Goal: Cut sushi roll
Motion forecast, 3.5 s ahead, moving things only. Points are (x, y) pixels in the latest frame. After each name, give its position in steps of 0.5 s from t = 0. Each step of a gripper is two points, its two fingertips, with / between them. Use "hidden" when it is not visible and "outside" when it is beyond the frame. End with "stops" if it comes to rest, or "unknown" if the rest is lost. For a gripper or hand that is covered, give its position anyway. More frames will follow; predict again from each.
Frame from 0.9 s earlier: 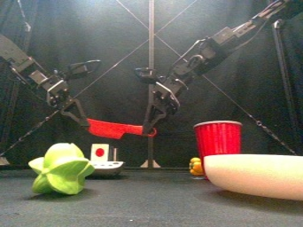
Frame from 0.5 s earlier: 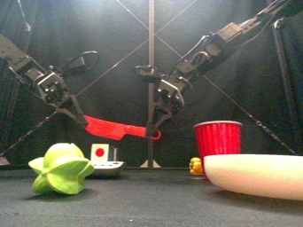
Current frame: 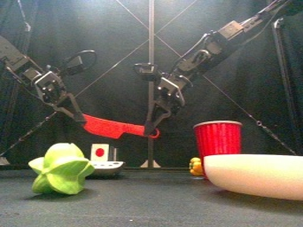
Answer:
red plastic knife: (116, 128) (116, 134) (115, 138) (115, 141) (114, 145) (112, 151) (114, 151) (115, 151)
robot's left gripper: (88, 119)/(87, 118) (86, 127)/(86, 126) (86, 137)/(86, 136) (85, 138)/(85, 137) (83, 137)/(83, 136) (80, 151)/(80, 150) (81, 150)/(81, 150) (85, 146)/(85, 146)
robot's right gripper: (142, 124)/(142, 124) (142, 128)/(142, 128) (142, 128)/(142, 128) (142, 132)/(142, 133) (141, 135)/(141, 135) (141, 144)/(141, 144) stops

